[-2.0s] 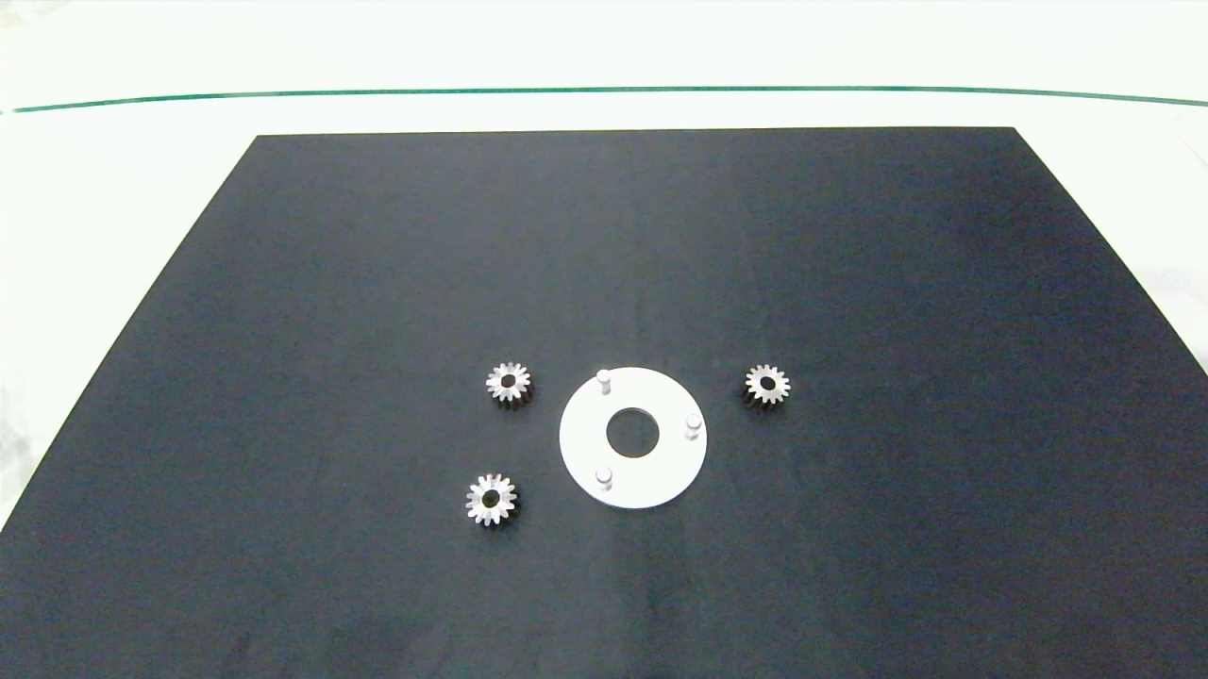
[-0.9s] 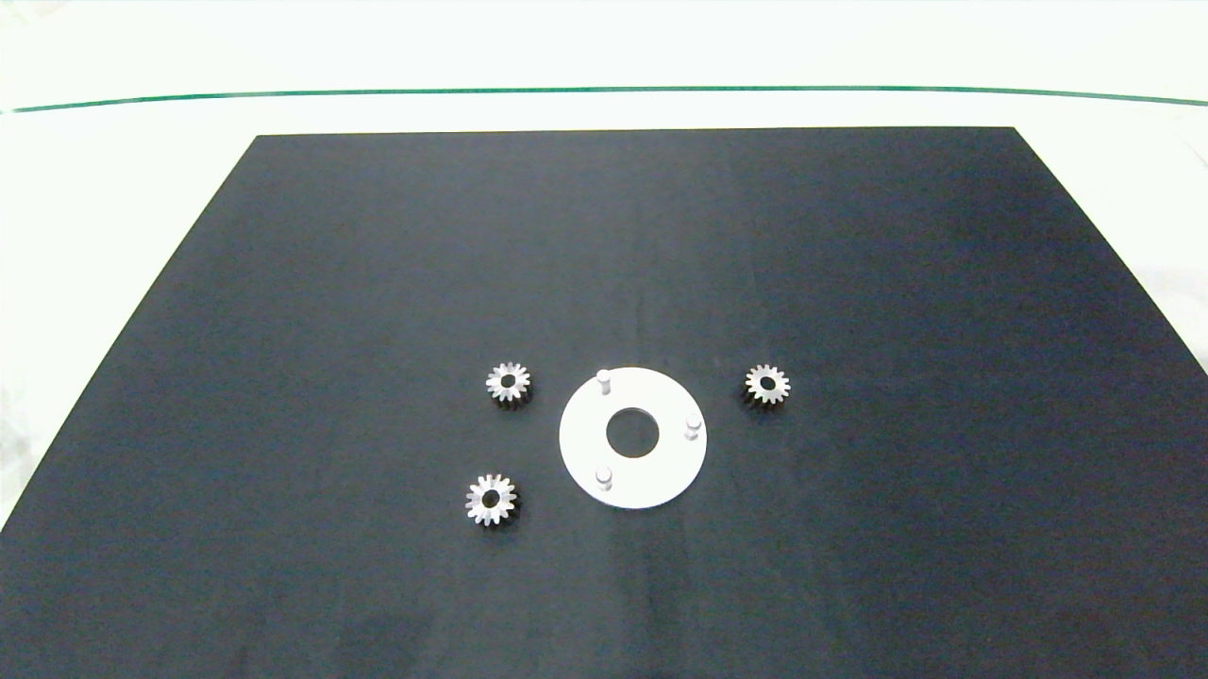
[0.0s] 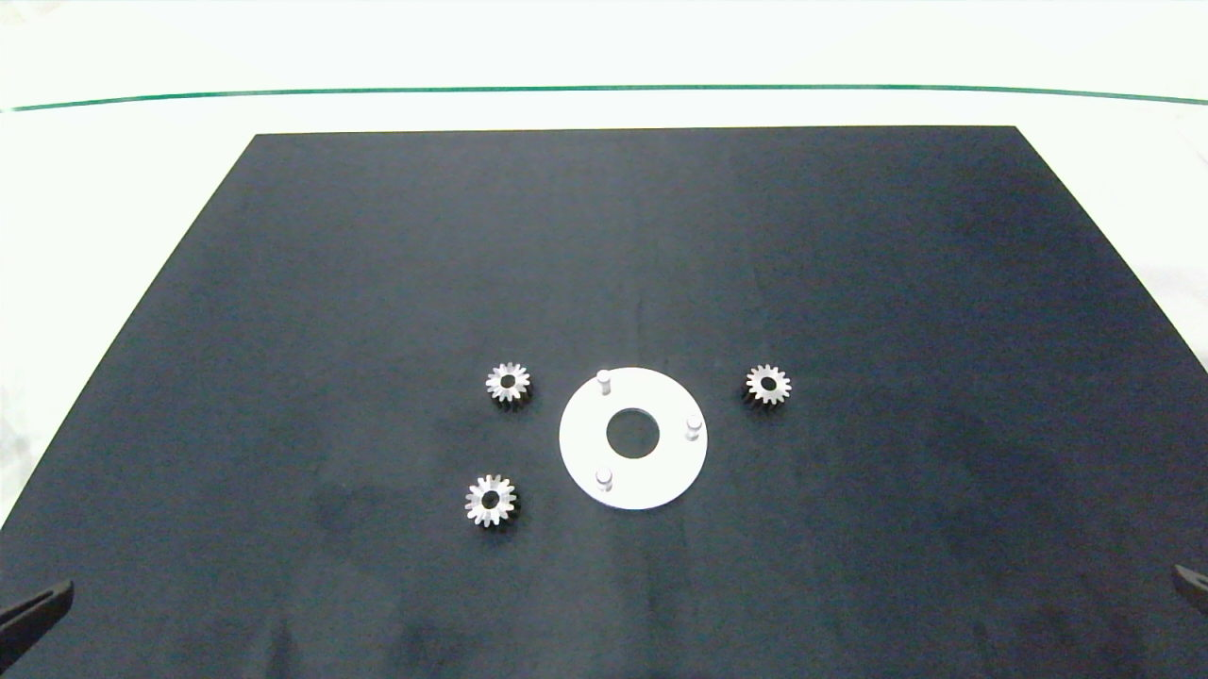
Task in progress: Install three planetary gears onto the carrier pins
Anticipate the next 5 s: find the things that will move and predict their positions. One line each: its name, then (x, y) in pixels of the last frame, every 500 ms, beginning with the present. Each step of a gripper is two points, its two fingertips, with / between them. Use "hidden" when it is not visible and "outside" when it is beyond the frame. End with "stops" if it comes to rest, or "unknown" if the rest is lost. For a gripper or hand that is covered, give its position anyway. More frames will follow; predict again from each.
robot's left gripper: outside/(49, 616) outside/(104, 549) outside/(87, 545) outside/(68, 549) outside/(60, 556) outside/(52, 565) outside/(43, 567) outside/(35, 579) outside/(26, 581) stops
robot's right gripper: outside (992, 435)/(1087, 374) (852, 424)/(922, 360) (781, 406)/(845, 343) (751, 390)/(814, 331) (739, 400)/(800, 342) (742, 401)/(794, 349) (749, 398)/(791, 356) (748, 394)/(781, 360) (750, 394)/(774, 370) (753, 390)/(768, 375)

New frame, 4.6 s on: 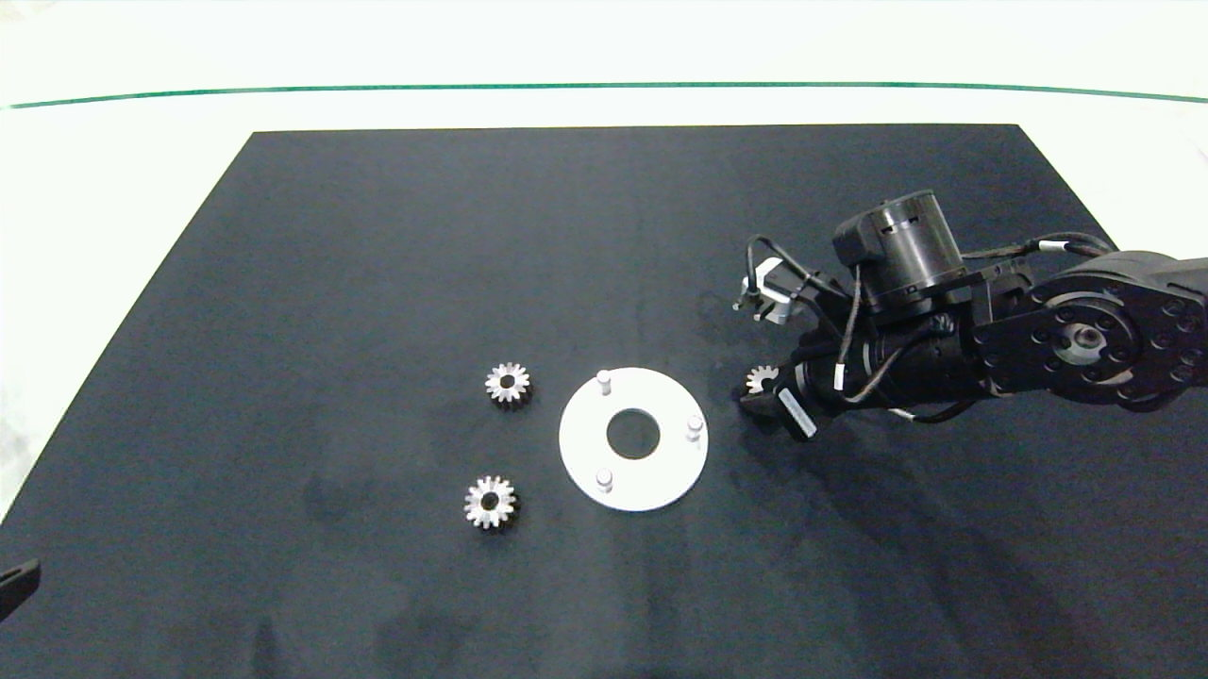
small silver gear: (764, 385) (743, 383) (721, 381) (703, 381) (700, 392) (696, 405) (693, 413) (693, 422) stops
robot's left gripper: outside/(19, 581) outside/(17, 586) outside/(8, 588) outside outside outside outside outside outside (83, 437)/(215, 505) (330, 457)/(419, 556)
robot's right gripper: (751, 394)/(773, 371) (752, 387)/(767, 371) (729, 377)/(745, 358) (691, 387)/(709, 367) (689, 399)/(706, 380) (687, 412)/(703, 392) (683, 419)/(700, 399) (658, 454)/(721, 377) (678, 457)/(743, 378) (883, 405)/(972, 319) outside

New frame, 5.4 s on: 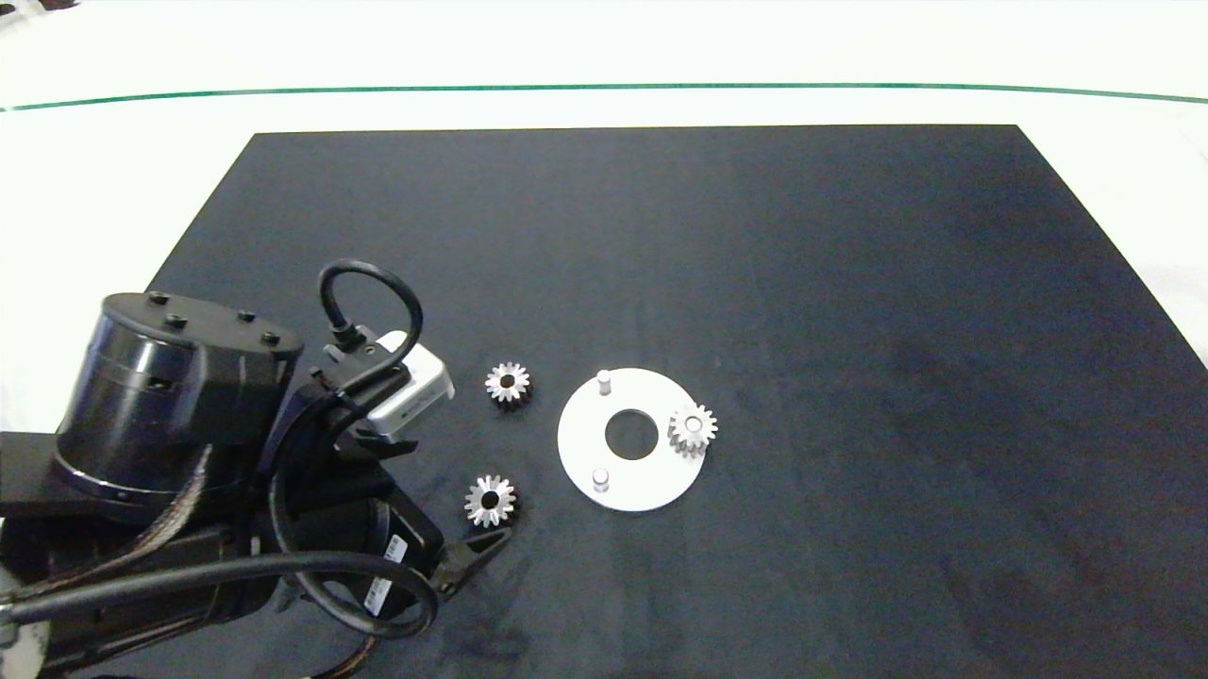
robot's left gripper: (413, 450)/(500, 538) (459, 463)/(541, 551) (480, 469)/(558, 553) (464, 471)/(540, 551) (464, 474)/(537, 550) (470, 475)/(532, 538) (476, 485)/(525, 536) (482, 489)/(520, 528) (490, 498)/(516, 525) (497, 504)/(512, 519) (500, 485)/(514, 498)

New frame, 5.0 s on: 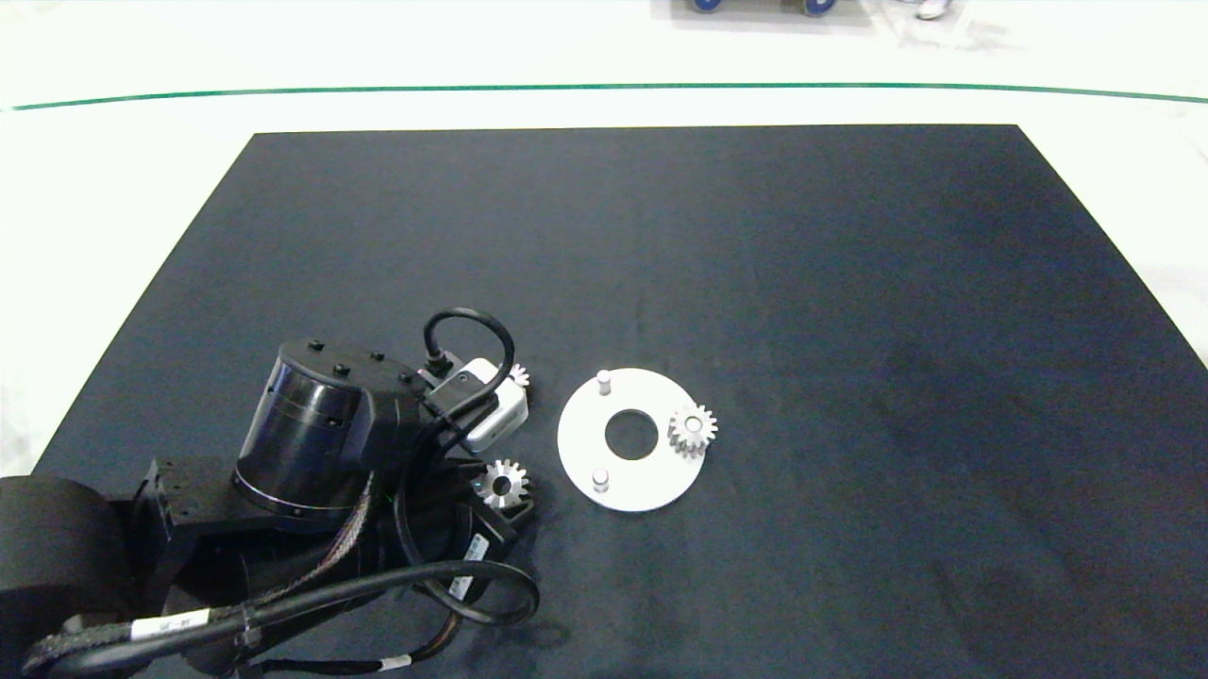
small silver gear: (502, 487) (553, 464) (599, 468) (610, 474) (608, 480) (600, 478) (593, 462) (591, 465) (597, 468) stops
robot's left gripper: (500, 485)/(514, 498) (551, 457)/(566, 472) (596, 463)/(611, 479) (623, 465)/(638, 481) (610, 472)/(625, 487) (598, 475)/(612, 491) (593, 460)/(607, 474) (589, 464)/(602, 478) (595, 464)/(609, 479) stops

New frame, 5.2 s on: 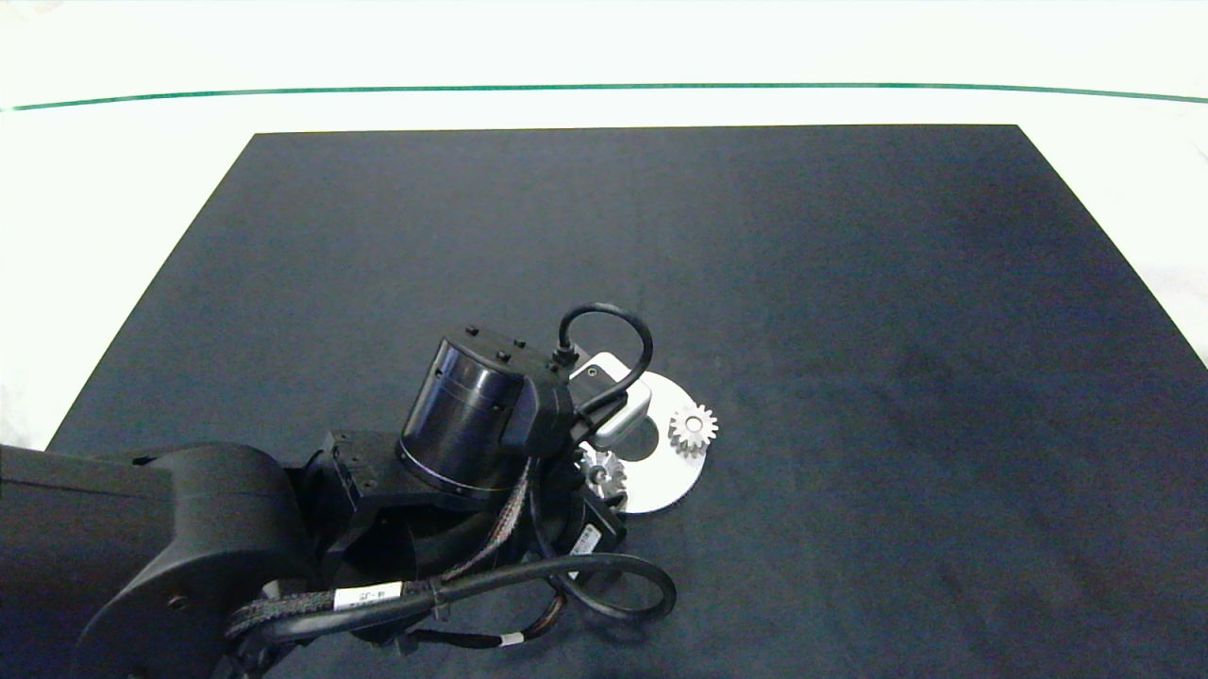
robot's left gripper: (596, 474)/(610, 489) (566, 442)/(646, 533) (568, 445)/(649, 537) (516, 370)/(611, 436) (468, 334)/(562, 378) (483, 349)/(574, 386) (488, 356)/(576, 392) (464, 363)/(548, 395) (468, 367)/(539, 395) (475, 372)/(532, 395) (487, 375)/(531, 393)

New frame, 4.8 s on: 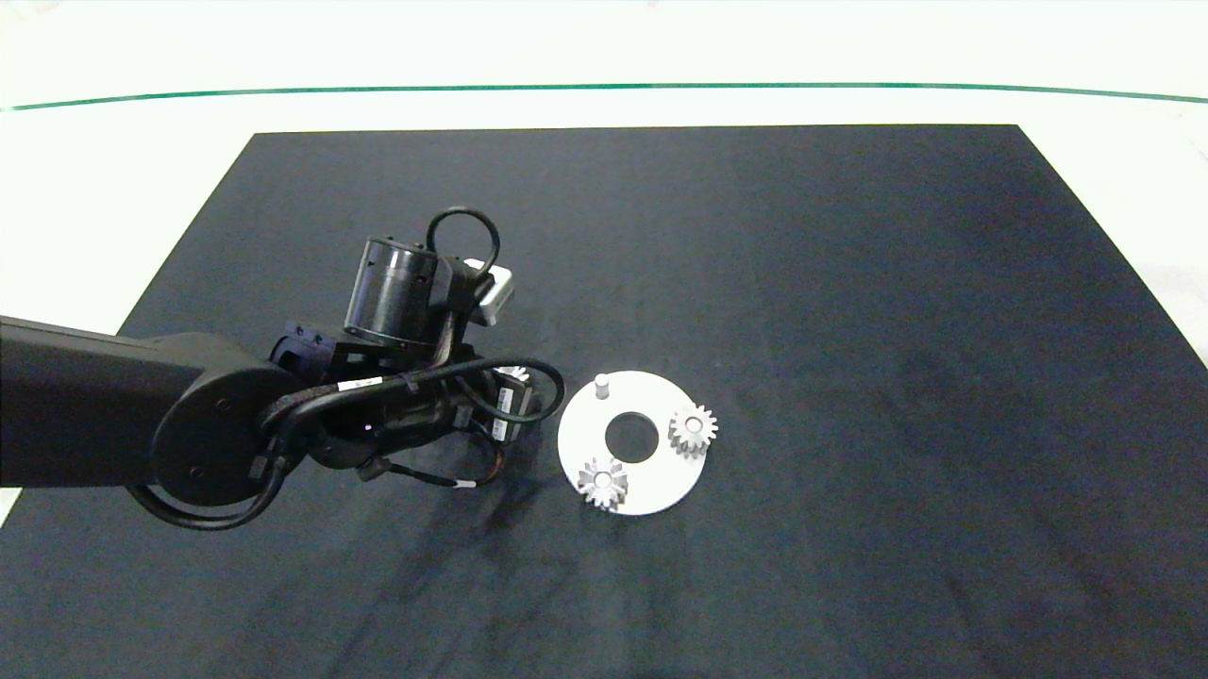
small silver gear: (510, 385) (512, 386) (522, 380) (556, 354) (604, 351) (595, 363) (598, 373) (610, 382) (604, 382) (595, 380) hidden
robot's left gripper: (482, 374)/(531, 394) (492, 378)/(528, 393) (501, 380)/(524, 390) (543, 344)/(567, 357) (593, 347)/(617, 362) (587, 360)/(609, 374) (586, 365)/(608, 379) (598, 371)/(620, 386) (596, 366)/(618, 381) (583, 370)/(605, 384) (558, 344)/(644, 399)

